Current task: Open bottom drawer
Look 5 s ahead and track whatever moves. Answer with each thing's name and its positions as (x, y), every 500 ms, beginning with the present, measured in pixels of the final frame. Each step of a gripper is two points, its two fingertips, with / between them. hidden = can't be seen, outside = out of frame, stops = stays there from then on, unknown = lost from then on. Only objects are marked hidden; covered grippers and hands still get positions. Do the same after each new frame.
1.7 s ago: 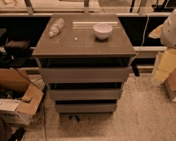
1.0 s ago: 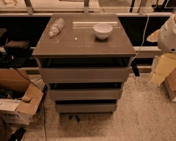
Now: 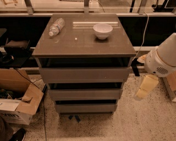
robot gripper with yellow fingers: (137, 60)/(137, 99) (131, 66)/(130, 102) (122, 73)/(122, 107) (119, 78)/(120, 110) (118, 80)/(119, 111) (117, 80)/(118, 111) (117, 79)/(117, 111) (117, 80)/(118, 112) (115, 84)/(115, 114) (110, 88)/(109, 116) (106, 93)/(103, 119)

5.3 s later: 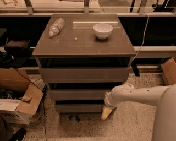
robot gripper with yellow fingers: (106, 93)/(103, 119) (104, 94)/(102, 120) (103, 97)/(101, 122) (103, 97)/(101, 122) (102, 98)/(101, 123) (101, 101)/(102, 125) (102, 102)/(104, 126) (103, 102)/(104, 126) (102, 101)/(102, 124) (101, 101)/(101, 122) (100, 100)/(99, 121)

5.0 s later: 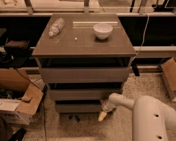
gray drawer: (86, 107) (86, 107) (86, 107) (86, 107) (86, 107) (86, 107) (86, 108) (86, 109) (86, 109) (86, 111) (86, 112)
robot gripper with yellow fingers: (100, 100)/(99, 121) (100, 101)/(98, 121) (101, 101)/(98, 121) (101, 101)/(98, 120) (101, 101)/(96, 117) (101, 102)/(98, 112) (100, 103)/(98, 110) (99, 105)/(98, 111) (99, 105)/(98, 112) (99, 107)/(97, 118) (100, 108)/(97, 129)

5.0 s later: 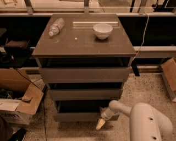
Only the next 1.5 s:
gray drawer: (86, 112) (86, 116) (86, 118) (86, 118)
robot gripper with yellow fingers: (100, 108)/(97, 129) (100, 117)/(98, 132) (100, 121)/(98, 135) (100, 119)/(99, 138)

